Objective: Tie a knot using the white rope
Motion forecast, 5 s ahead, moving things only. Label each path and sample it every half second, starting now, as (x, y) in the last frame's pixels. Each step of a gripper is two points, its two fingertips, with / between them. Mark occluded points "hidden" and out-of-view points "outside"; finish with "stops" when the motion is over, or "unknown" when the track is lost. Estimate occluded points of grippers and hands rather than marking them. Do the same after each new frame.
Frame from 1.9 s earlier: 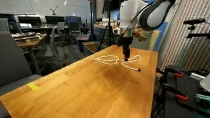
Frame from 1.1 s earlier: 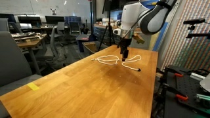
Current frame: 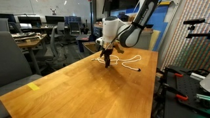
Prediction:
gripper: (105, 61)/(106, 67) (104, 63)/(105, 65) (106, 63)/(106, 63) (105, 62)/(105, 62) (107, 44)/(107, 44) (119, 48)/(119, 48) (120, 51)/(120, 51) (116, 55)/(116, 55) (117, 56)/(117, 57) (119, 52)/(118, 56) (115, 49)/(115, 54)

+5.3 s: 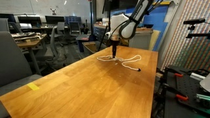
gripper: (114, 54)/(114, 58) (109, 55)/(109, 58) (108, 57)/(108, 58) (106, 58)/(105, 58) (103, 57)/(102, 59) (106, 45)/(106, 50) (118, 46)/(117, 50) (119, 51)/(117, 55) (115, 54)/(114, 57) (113, 56)/(113, 57) (113, 56)/(112, 57)

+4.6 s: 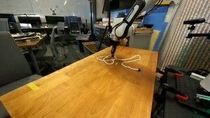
gripper: (113, 56)/(113, 57) (112, 56)/(111, 56) (104, 50)/(104, 51) (109, 62)/(109, 62) (112, 61)/(110, 63) (109, 53)/(106, 56) (111, 53)/(107, 56) (109, 56)/(105, 60) (108, 58)/(105, 60) (107, 59)/(107, 59) (110, 58)/(108, 59)

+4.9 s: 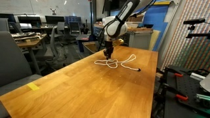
white rope: (117, 63) (117, 63) (117, 63) (117, 62) (117, 62) (116, 61) (112, 59) (106, 58) (99, 60) (97, 61) (108, 57)
gripper: (110, 58)/(108, 59) (110, 57)/(105, 60) (113, 59)/(108, 62) (113, 60)/(110, 61) (112, 60)/(111, 61) (106, 52)/(105, 52) (91, 30)/(90, 31) (72, 18)/(72, 19) (76, 32)/(75, 33) (91, 32)/(91, 33) (106, 28)/(106, 29)

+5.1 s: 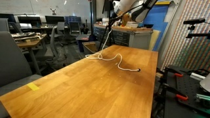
white rope: (110, 56) (117, 55) (119, 56) (119, 57) (119, 57) (119, 57) (119, 57) (119, 57) (119, 57) (119, 58) (117, 59)
gripper: (109, 27)/(108, 28) (118, 31)/(117, 32) (121, 41)/(118, 44) (125, 51)/(124, 56) (126, 57)/(126, 62) (125, 57)/(124, 61) (121, 50)/(120, 54) (119, 51)/(118, 54) (118, 56)/(117, 59) (116, 57)/(116, 57) (105, 57)/(105, 58)

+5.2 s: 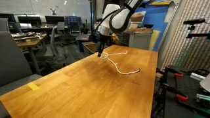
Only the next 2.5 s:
white rope: (115, 61) (102, 65) (98, 61) (89, 45) (88, 48) (92, 63)
gripper: (99, 56)/(99, 57) (82, 50)/(82, 50) (79, 37)/(79, 38) outside outside (103, 40)/(102, 40)

